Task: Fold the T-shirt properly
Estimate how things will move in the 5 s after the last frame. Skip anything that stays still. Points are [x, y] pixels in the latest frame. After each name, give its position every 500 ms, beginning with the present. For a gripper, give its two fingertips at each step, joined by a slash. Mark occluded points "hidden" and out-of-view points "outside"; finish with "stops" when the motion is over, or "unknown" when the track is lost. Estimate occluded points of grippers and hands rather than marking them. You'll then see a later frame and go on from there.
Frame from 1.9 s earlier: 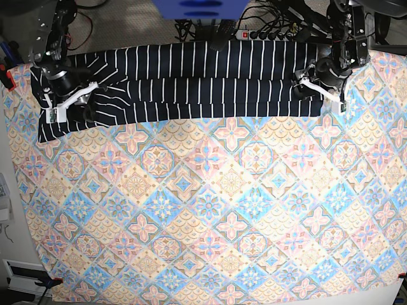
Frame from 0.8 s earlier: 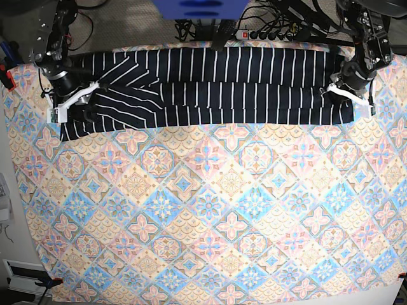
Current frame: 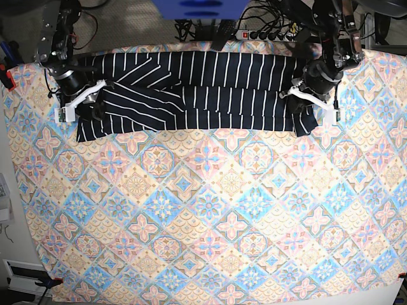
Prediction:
navy T-shirt with white stripes: [194, 93] [188, 93] [185, 93] [183, 93] [182, 92] [182, 92] [182, 92] [185, 93] [215, 95] stops
robot's left gripper: [287, 106]/[286, 106] [251, 109]/[250, 109] [242, 101]/[240, 101] [240, 100]/[231, 102] [278, 102]/[269, 103] [302, 95]/[283, 97] [293, 90]/[275, 92] [272, 88]/[270, 88] [309, 94]/[307, 94] stops
robot's right gripper: [105, 110]/[95, 111] [105, 109]/[95, 110] [105, 109]/[95, 110] [105, 110]/[95, 111] [104, 110]/[94, 111] [105, 110]/[95, 111] [104, 110]/[95, 111] [104, 111]/[94, 111] [109, 103]/[94, 104] [129, 104]/[109, 107] [129, 100]/[111, 100]

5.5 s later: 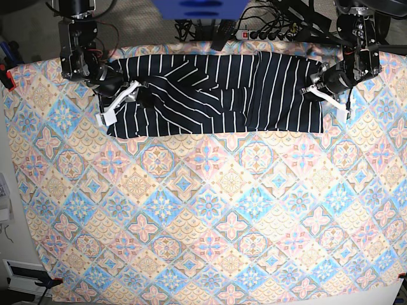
navy T-shirt with white stripes: [215, 95] [203, 106] [195, 116] [205, 114] [215, 112] stops
robot's left gripper: [308, 94]/[306, 94] [283, 89]/[281, 90] [260, 103]/[258, 103] [255, 101]/[253, 102] [255, 102]/[252, 103] [252, 104]/[250, 105] [252, 103]/[250, 104] [252, 103]/[250, 104] [255, 107]/[248, 110] [277, 105]/[267, 114] [257, 97]/[244, 99]
robot's right gripper: [154, 94]/[142, 94] [122, 112]/[120, 112] [160, 126]/[157, 127] [206, 111]/[204, 113] [228, 107]/[225, 110] [221, 109]/[213, 121] [234, 132]/[225, 147] [171, 134]/[162, 142] [205, 85]/[201, 93] [208, 114]/[206, 123] [194, 137]/[190, 144]

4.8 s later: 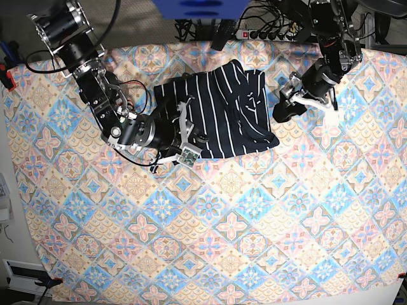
navy T-shirt with white stripes: [218, 114] [218, 114] [219, 113] [221, 113] [220, 113] [214, 125] [208, 136] [205, 143] [200, 146] [184, 154] [161, 165]
robot's left gripper: [282, 110]/[270, 116] [228, 83]/[225, 83] [262, 75]/[259, 75] [239, 79]/[235, 78] [240, 70]/[237, 69] [257, 109]/[254, 109] [243, 149]/[240, 149] [275, 155]/[272, 155] [313, 109]/[310, 110] [308, 103]/[305, 103] [306, 103]/[303, 103]
robot's right gripper: [196, 135]/[192, 142] [194, 143]/[191, 148] [198, 150]/[195, 155] [184, 161]/[181, 165] [184, 144]/[182, 148] [160, 121]/[158, 126] [173, 105]/[170, 110] [219, 115]/[217, 121] [239, 116]/[237, 121] [214, 130]/[211, 134] [164, 160]/[162, 163]

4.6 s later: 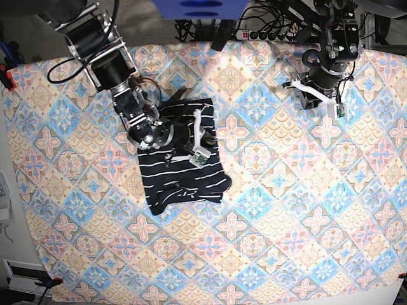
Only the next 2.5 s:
navy T-shirt with white stripes: [181, 155] [156, 168] [141, 175] stops
robot's left gripper: [307, 103]/[303, 103] [306, 101]/[303, 102] [305, 79]/[302, 80] [304, 37]/[300, 37] [296, 12]/[295, 12] outside
robot's right gripper: [200, 139]/[197, 142] [162, 163]/[159, 166] [142, 151]/[138, 154] [103, 73]/[99, 76] [104, 18]/[103, 18] outside

